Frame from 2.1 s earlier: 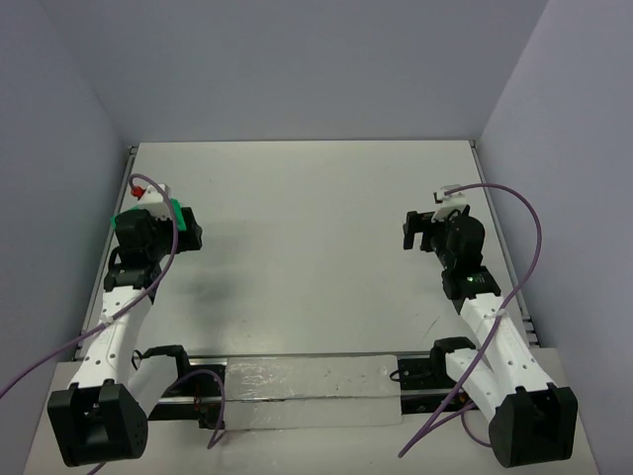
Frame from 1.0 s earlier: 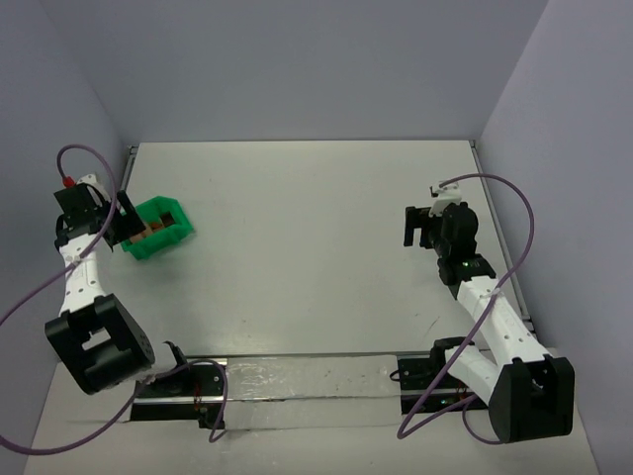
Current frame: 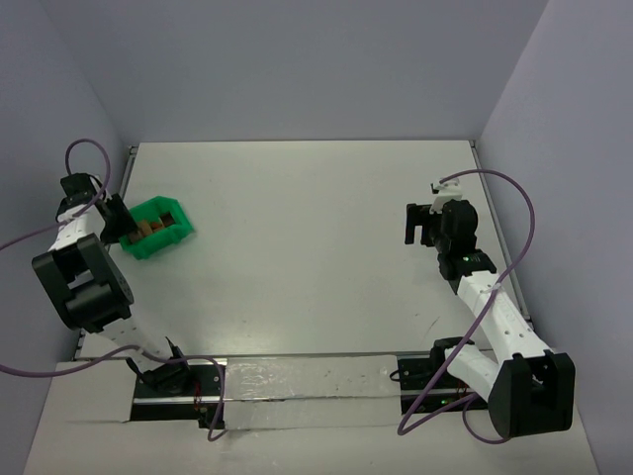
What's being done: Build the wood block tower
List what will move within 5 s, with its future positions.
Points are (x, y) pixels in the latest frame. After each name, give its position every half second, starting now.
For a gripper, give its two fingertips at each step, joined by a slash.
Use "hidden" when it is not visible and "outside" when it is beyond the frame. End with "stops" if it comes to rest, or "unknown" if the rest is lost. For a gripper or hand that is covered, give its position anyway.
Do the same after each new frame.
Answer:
green plastic bin: (156, 228) (157, 228) (156, 229) (154, 230) (153, 229) (153, 226) (166, 216) (196, 222) (213, 225) (227, 224) (243, 223)
dark brown block: (167, 220) (167, 220) (166, 220) (165, 221) (164, 220) (165, 218) (187, 218) (216, 231) hidden hidden hidden
long tan wood block: (145, 229) (147, 229) (147, 229) (145, 230) (144, 229) (145, 226) (161, 215) (192, 220) hidden hidden hidden
tan wood cube: (156, 227) (157, 227) (156, 227) (155, 227) (154, 226) (155, 224) (172, 223) (203, 234) hidden hidden hidden
tan wood cube: (136, 236) (136, 237) (135, 238) (133, 238) (133, 238) (134, 233) (151, 218) (183, 221) hidden hidden hidden
robot's left gripper: (119, 240)/(135, 232) (124, 242)/(137, 235) (122, 244)/(137, 235) (111, 242)/(129, 230) (115, 240)/(124, 234) (119, 240)/(121, 239) (127, 220)/(130, 219) (167, 217)/(169, 217) (197, 213)/(199, 213) (215, 204)/(216, 205) (237, 203)/(238, 205)

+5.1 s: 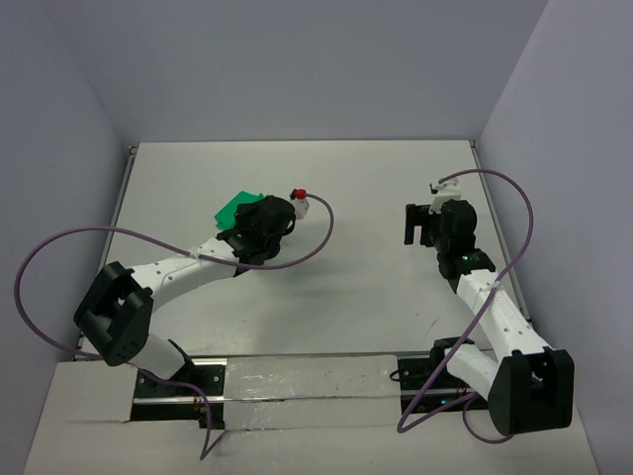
green plastic bin: (246, 223) (254, 221) (260, 220) (262, 222) (257, 220) (241, 204) (226, 189) (185, 199) (167, 220) (159, 234) (152, 234)
tan wood cube: hidden hidden hidden (287, 289) hidden hidden (296, 305) stops
robot's left gripper: (241, 205)/(242, 207) (253, 207)/(254, 208) (261, 202)/(261, 204) (265, 212)/(265, 214) (269, 221)/(269, 222) (260, 200)/(260, 202) (221, 175)/(223, 177) (158, 173)/(161, 174) (130, 221)/(132, 221) (129, 236)/(131, 236) (120, 235)/(122, 235)

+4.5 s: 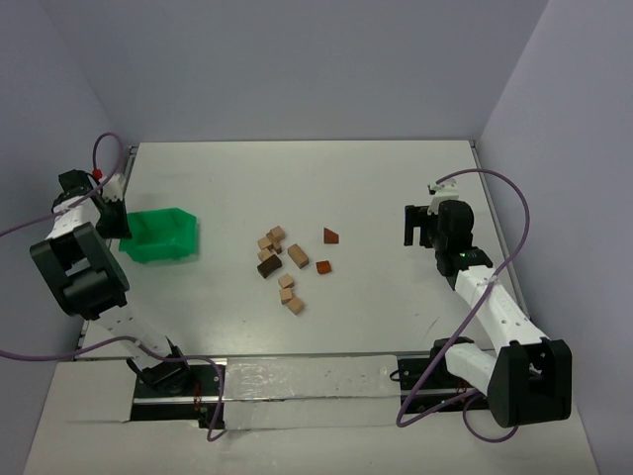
green plastic bin: (158, 235) (151, 234) (161, 208) (167, 183) (158, 166) stops
robot's left gripper: (128, 236)/(130, 236) (120, 235)/(122, 235) (119, 230)/(121, 230) (141, 186)/(143, 185) (137, 183)/(138, 181) (139, 185)/(139, 184) (140, 189)/(144, 173) (125, 156)/(135, 127) (167, 166)/(196, 166) (248, 219)/(263, 241) (274, 223)/(283, 247)

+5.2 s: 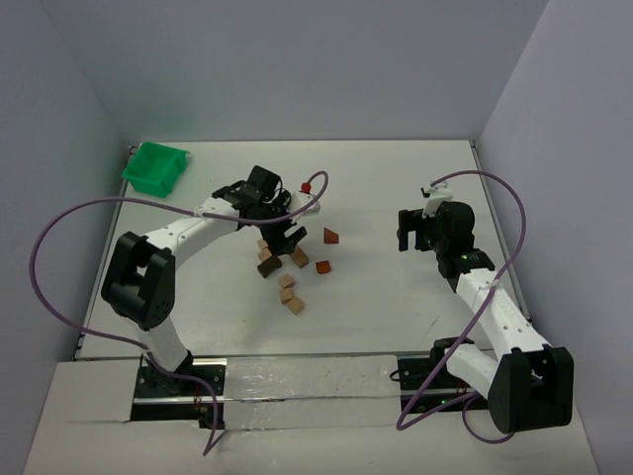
long tan wood block: (298, 255) (298, 255) (298, 255) hidden hidden hidden (309, 276) stops
robot's left gripper: (283, 228)/(293, 252) (291, 244)/(305, 267) (293, 249)/(303, 265) (305, 258)/(311, 277) (323, 264)/(326, 283) (309, 265)/(311, 284) (309, 267)/(310, 286) (308, 268)/(308, 288) (303, 264)/(304, 291) (285, 232)/(289, 264) (258, 221)/(267, 245)

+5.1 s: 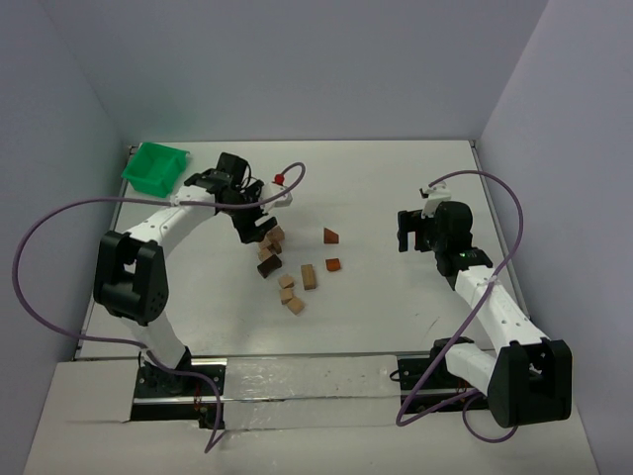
robot's left gripper: (255, 216)/(263, 240) (253, 234)/(258, 256) (253, 242)/(258, 266) (257, 238)/(263, 259) (258, 239)/(263, 258) (257, 239)/(263, 257) (258, 239)/(266, 265) (261, 242)/(272, 266) (261, 239)/(271, 260) (263, 242)/(271, 259) (271, 223)/(278, 242)

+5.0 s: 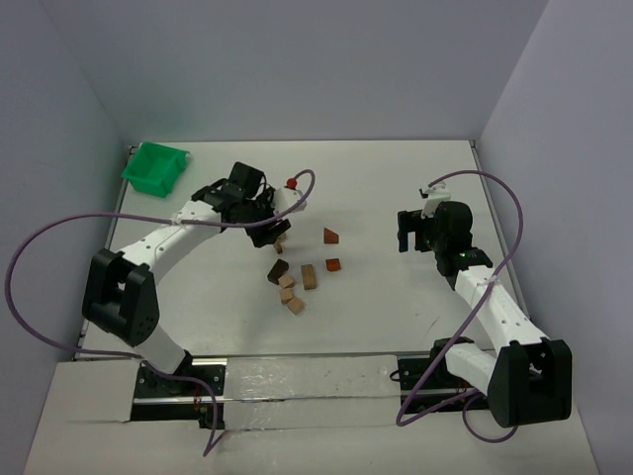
robot's left gripper: (267, 223)/(275, 242) (299, 248)/(302, 269) (305, 262)/(308, 282) (304, 266)/(307, 285) (305, 264)/(308, 283) (305, 263)/(308, 283) (305, 263)/(307, 282) (303, 260)/(307, 287) (304, 226)/(311, 257) (240, 230)/(255, 247) (233, 238)/(249, 254)
robot's right gripper: (398, 234)/(431, 228) (400, 234)/(432, 228) (401, 233)/(434, 227) (401, 232)/(434, 227) (401, 232)/(435, 227) (401, 232)/(435, 227) (401, 232)/(435, 227) (402, 232)/(435, 227) (400, 232)/(433, 226) (373, 241)/(401, 227) (329, 265)/(333, 239)

